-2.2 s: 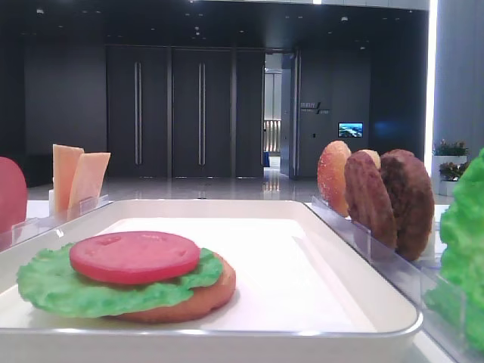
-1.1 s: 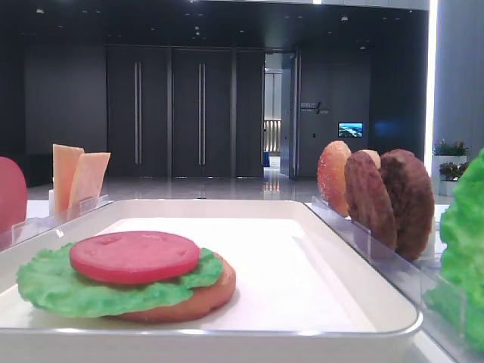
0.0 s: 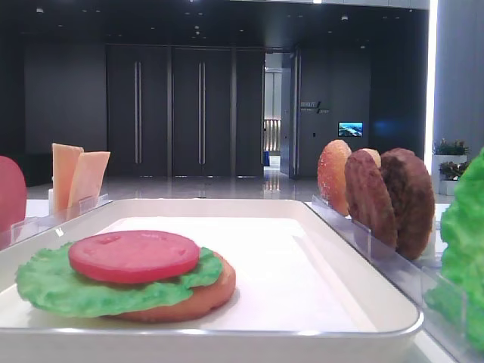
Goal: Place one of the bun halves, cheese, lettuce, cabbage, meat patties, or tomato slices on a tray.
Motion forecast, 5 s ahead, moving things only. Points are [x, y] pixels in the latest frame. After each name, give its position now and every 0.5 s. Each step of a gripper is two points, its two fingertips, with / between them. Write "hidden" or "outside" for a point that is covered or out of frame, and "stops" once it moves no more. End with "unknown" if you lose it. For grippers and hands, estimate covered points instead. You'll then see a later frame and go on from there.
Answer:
robot's right gripper: outside outside outside [411, 29]/[457, 38] [359, 47]/[410, 57] [340, 80]/[394, 86] [321, 110]/[375, 115] [315, 141]/[368, 144] [318, 162]/[371, 164] [322, 162]/[370, 162] [324, 161]/[370, 161]

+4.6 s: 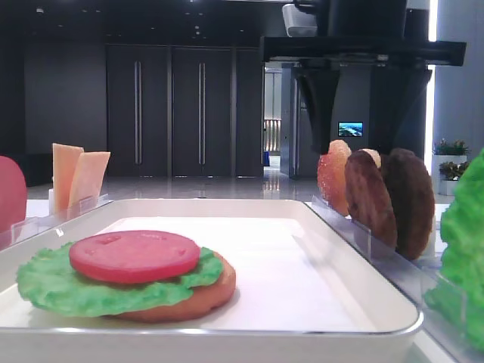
brown meat patty: [371, 202] [371, 202] [371, 202] [371, 202] [374, 194] [381, 173] [388, 153] [311, 135] [218, 118] [156, 116] [133, 132]
robot's right gripper: [324, 162]/[372, 162] [322, 161]/[368, 160] [326, 186]/[373, 184] [337, 185]/[372, 182] [352, 185]/[375, 183] [363, 185]/[376, 183] [375, 145]/[389, 144] [343, 88]/[358, 90] [244, 62]/[259, 68] [114, 45]/[131, 60] [94, 18]/[109, 36]

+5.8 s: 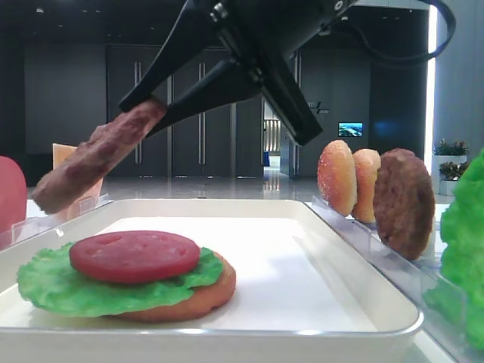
brown meat patty: [99, 156] [103, 172] [109, 187] [116, 194] [124, 202] [131, 207] [139, 211] [153, 238] [154, 243] stops
robot's right gripper: [114, 119]/[128, 133] [109, 149]/[123, 163] [125, 150]/[138, 163] [141, 150]/[153, 163] [140, 170]/[152, 183] [143, 169]/[156, 182] [133, 156]/[168, 194] [152, 167]/[205, 213] [179, 121]/[231, 163] [241, 97]/[292, 123] [371, 58]/[418, 70]

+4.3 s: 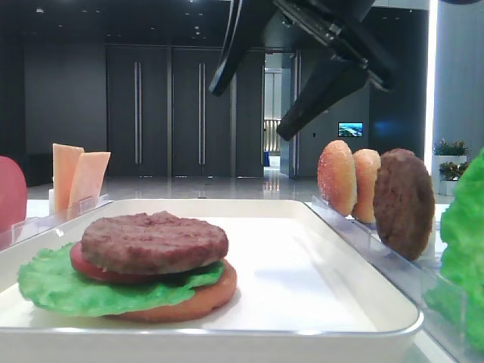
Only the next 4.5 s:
robot's right gripper: [208, 109]/[260, 143] [304, 70]/[352, 89] [462, 65]/outside outside outside outside outside outside outside outside

